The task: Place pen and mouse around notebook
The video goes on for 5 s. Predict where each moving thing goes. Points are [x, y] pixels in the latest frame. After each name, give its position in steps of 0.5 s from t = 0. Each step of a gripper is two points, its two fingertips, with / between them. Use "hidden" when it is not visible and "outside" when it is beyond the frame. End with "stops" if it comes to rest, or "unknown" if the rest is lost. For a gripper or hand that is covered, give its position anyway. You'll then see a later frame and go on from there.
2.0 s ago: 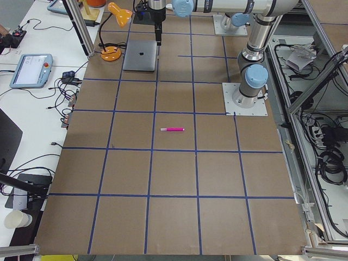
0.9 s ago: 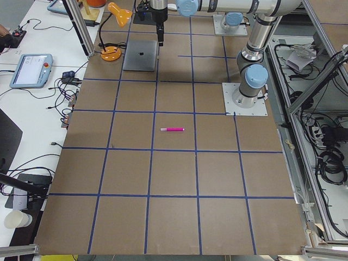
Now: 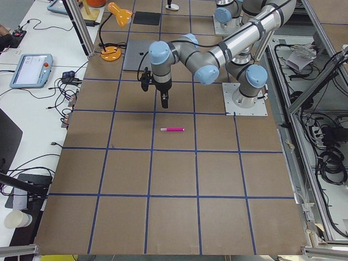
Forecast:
pink pen: [172, 129] [172, 129] [172, 129] [173, 129] [173, 128] [169, 110] [165, 86] [165, 69] [169, 55] [171, 55] [172, 55]
white computer mouse: [172, 7] [172, 7] [172, 7] [164, 9] [155, 12] [150, 14] [148, 16] stops
right gripper: [165, 108]/[165, 102] [169, 121]/[169, 114] [172, 134]/[172, 126] [173, 134]/[173, 127] [173, 131]/[173, 127] [171, 112]/[169, 109] [167, 87]/[164, 85] [167, 69]/[164, 67] [171, 55]/[167, 55] [173, 54]/[169, 53] [176, 52]/[170, 51]
left gripper: [169, 8]/[169, 4] [170, 8]/[170, 4] [171, 8]/[171, 4] [163, 10]/[163, 7] [154, 13]/[154, 10] [150, 15]/[150, 11] [147, 17]/[147, 13] outside outside outside outside

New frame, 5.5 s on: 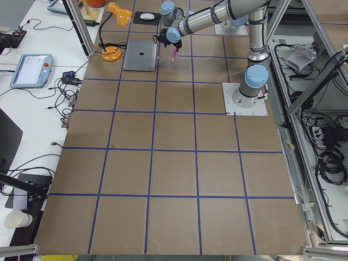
right gripper: [178, 51]/[171, 49] [175, 50]/[171, 47] [172, 50]/[172, 46] [171, 48]/[172, 44] [170, 46]/[171, 42] [169, 44]/[170, 40] [168, 43]/[169, 39] stops

